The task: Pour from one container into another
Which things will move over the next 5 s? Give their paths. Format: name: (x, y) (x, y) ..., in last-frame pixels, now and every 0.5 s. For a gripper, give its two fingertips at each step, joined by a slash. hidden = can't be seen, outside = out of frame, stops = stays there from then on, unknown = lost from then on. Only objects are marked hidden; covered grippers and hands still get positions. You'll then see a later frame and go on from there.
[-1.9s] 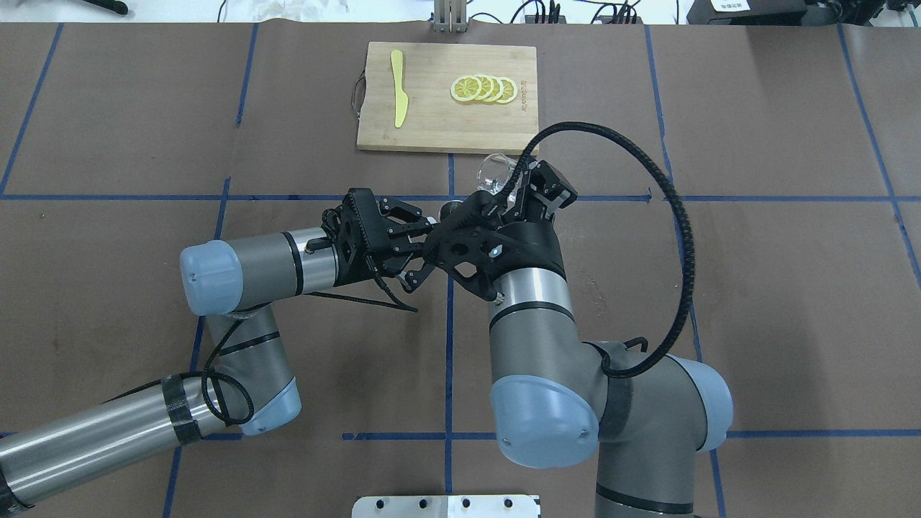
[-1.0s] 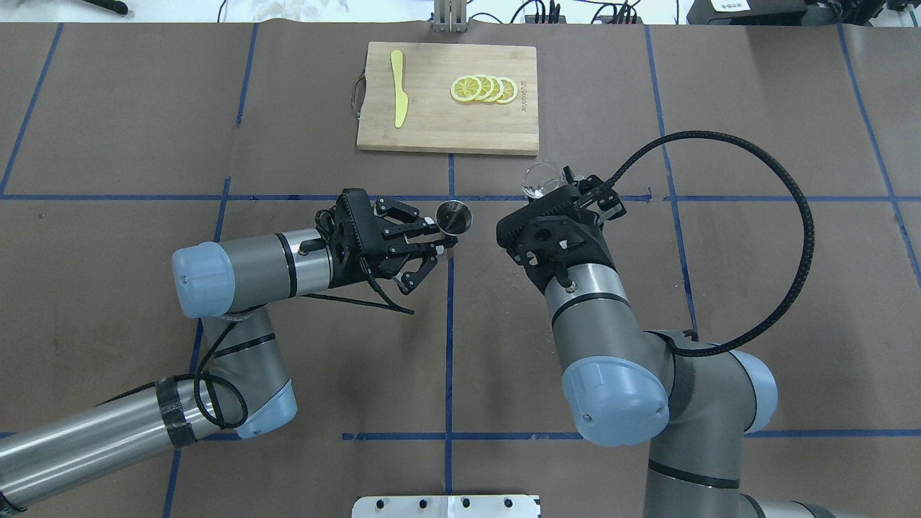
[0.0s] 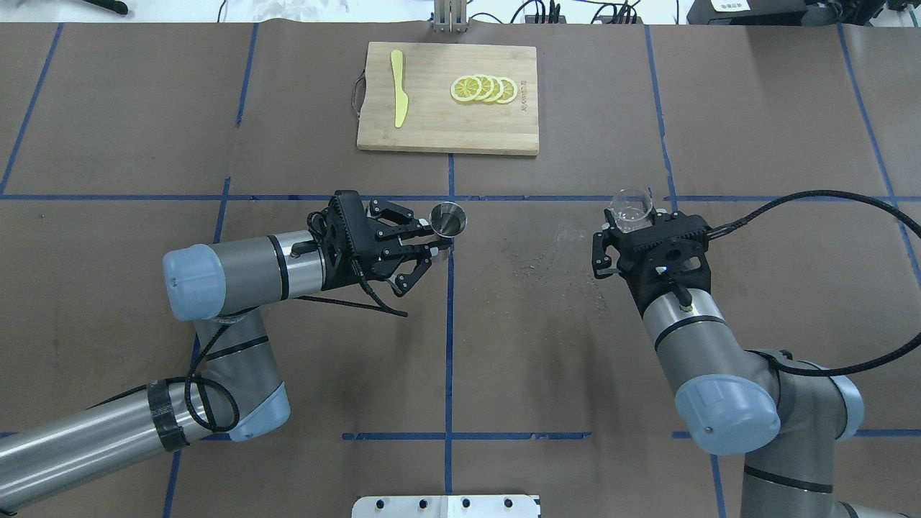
small clear glass cup: (630, 210) (670, 234) (708, 257) (709, 271) (708, 278) stops
robot's right gripper: (626, 216)/(660, 209) (668, 235)/(699, 232) (689, 246)/(718, 244) (688, 261)/(717, 259) (687, 269)/(716, 266) (687, 270)/(716, 267) (686, 271)/(715, 267) (686, 271)/(715, 268) (682, 272)/(718, 268) (679, 272)/(717, 268) (674, 273)/(728, 267)

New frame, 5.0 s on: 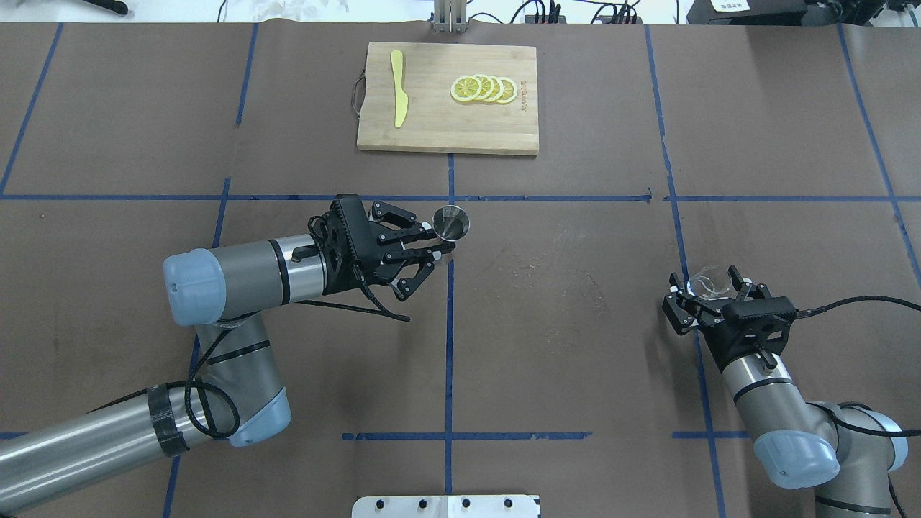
steel double-cone jigger: (449, 229) (449, 229) (447, 227) (431, 222) (382, 200) (311, 186) (197, 201) (120, 208) (103, 221) (111, 259) (109, 286)
robot's left gripper: (451, 234)/(455, 246) (451, 233)/(455, 246) (448, 232)/(453, 245) (435, 224)/(440, 237) (393, 200)/(398, 213) (316, 187)/(322, 200) (211, 208)/(217, 221) (131, 206)/(140, 215) (113, 219)/(123, 226) (119, 261)/(131, 266) (117, 285)/(128, 290)
robot's right gripper: (674, 273)/(728, 267) (672, 253)/(728, 245) (698, 201)/(754, 189) (779, 142)/(836, 123) (912, 124)/outside outside outside outside outside stops

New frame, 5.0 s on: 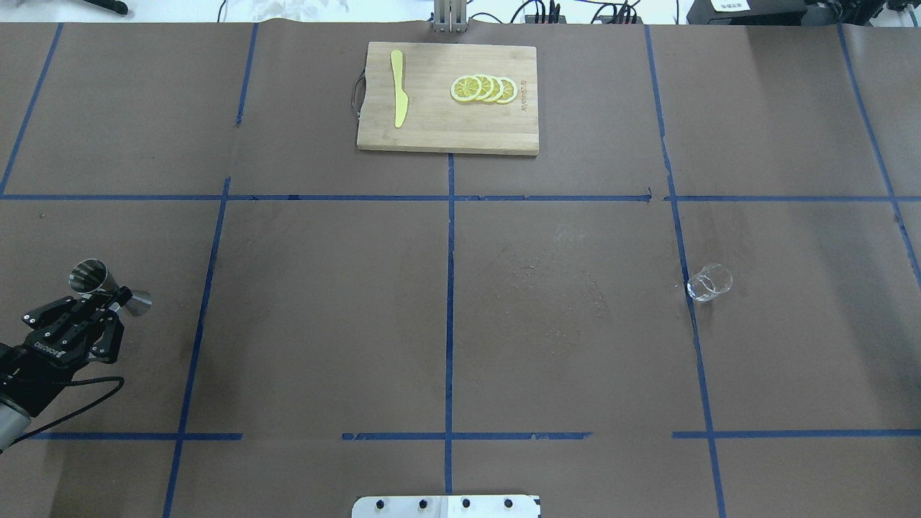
steel double-cone jigger: (109, 286) (121, 295) (140, 301) (148, 304) (154, 307) stops
robot's left gripper: (117, 285)/(128, 290) (130, 294)/(141, 299) (148, 300)/(159, 305) (159, 304)/(170, 308) (163, 307)/(174, 311) stops

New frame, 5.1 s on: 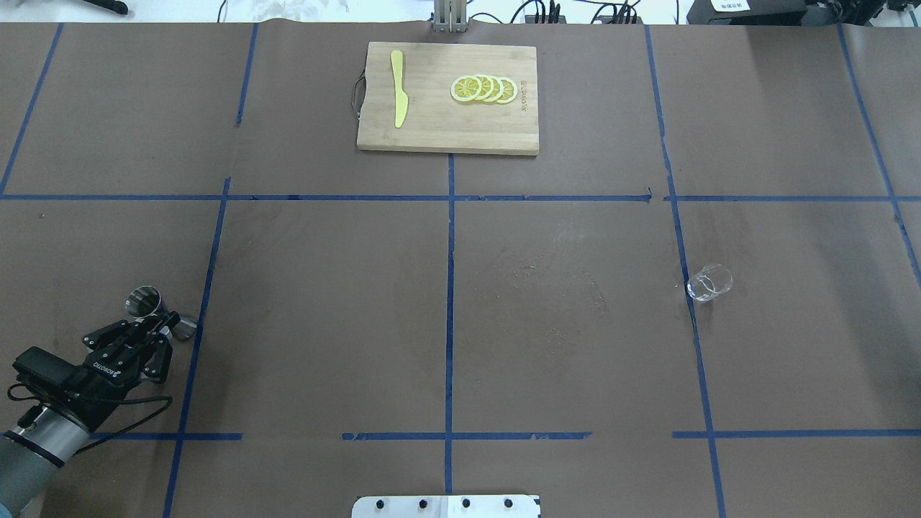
robot's left gripper: (167, 310)/(177, 315) (166, 310)/(176, 315) (165, 310)/(177, 316) (160, 309)/(178, 317) (136, 302)/(180, 321) (132, 290)/(179, 309) (92, 272)/(141, 296) (45, 241)/(93, 274) outside/(45, 222) outside outside

